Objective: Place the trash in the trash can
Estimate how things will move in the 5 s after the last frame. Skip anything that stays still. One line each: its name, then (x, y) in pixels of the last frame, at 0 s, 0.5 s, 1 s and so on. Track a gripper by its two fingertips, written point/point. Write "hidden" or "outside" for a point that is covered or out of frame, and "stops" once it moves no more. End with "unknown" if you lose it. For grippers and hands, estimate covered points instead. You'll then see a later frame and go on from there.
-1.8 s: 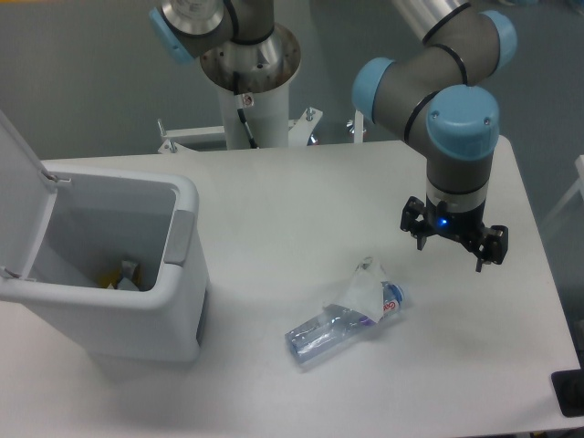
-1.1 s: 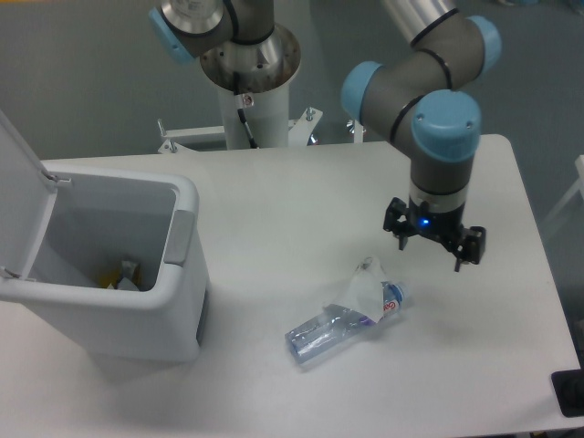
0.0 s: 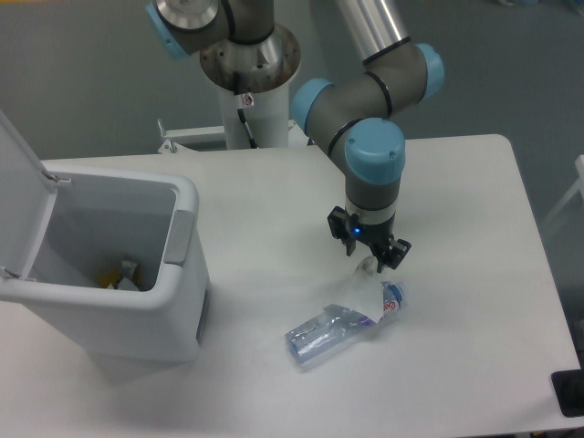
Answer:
white paper tissue: (363, 291) (365, 296) (360, 303) (352, 310) (338, 305) (257, 285) (169, 266) (128, 264) stops
black two-finger gripper: (349, 255)/(380, 272) (357, 266)/(369, 272) (355, 273)/(361, 275) (347, 279)/(355, 281) (337, 271)/(346, 271) (253, 231)/(270, 239) (161, 189)/(187, 206) (100, 159)/(152, 197) (138, 195)/(207, 240) (224, 266)/(300, 305) (272, 303)/(339, 335)

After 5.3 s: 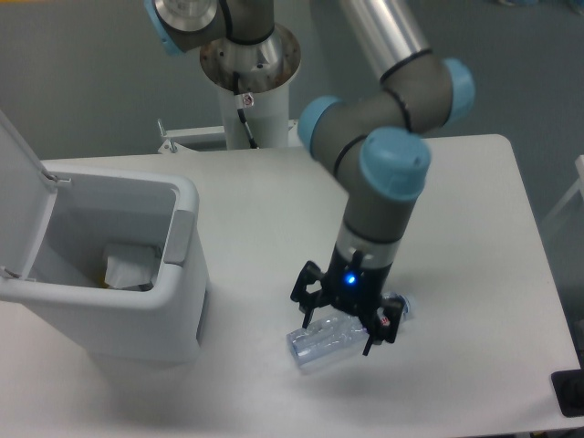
black two-finger gripper: (304, 328)/(365, 355) (291, 329)/(342, 361) (280, 327)/(325, 362) (278, 325)/(322, 361) (278, 322)/(320, 360) (278, 320)/(319, 358) (274, 315)/(312, 356) (270, 314)/(302, 355) (275, 324)/(308, 363) (283, 332)/(312, 366) (289, 336)/(312, 364)

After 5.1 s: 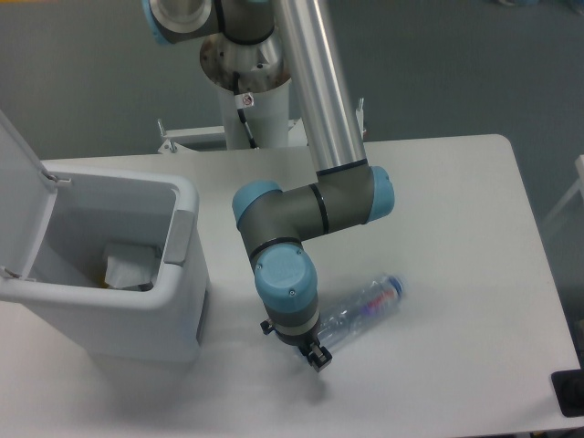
clear plastic bottle: (347, 319) (353, 312) (372, 314) (382, 328) (362, 340) (313, 316) (257, 274) (120, 238) (69, 225) (66, 230) (138, 255)
black two-finger gripper: (290, 337)/(312, 364) (300, 341)/(322, 366) (318, 345)/(345, 370) (336, 361)/(375, 384) (318, 369)/(369, 393) (278, 328)/(336, 359) (219, 272)/(281, 313) (73, 224)/(133, 276) (16, 211)/(70, 263) (9, 219)/(57, 267) (22, 200)/(88, 270)

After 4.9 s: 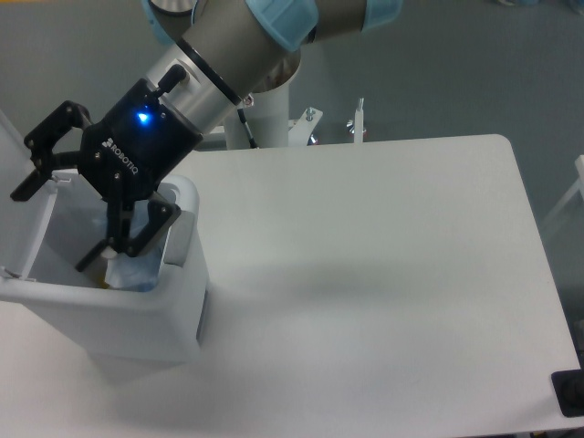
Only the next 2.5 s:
clear plastic bottle: (133, 251) (153, 268) stops
black two-finger gripper: (14, 198)/(78, 268) (52, 205)/(121, 275) (219, 260)/(297, 312) (372, 296)/(445, 326) (425, 288)/(492, 312) (444, 272)/(506, 295)

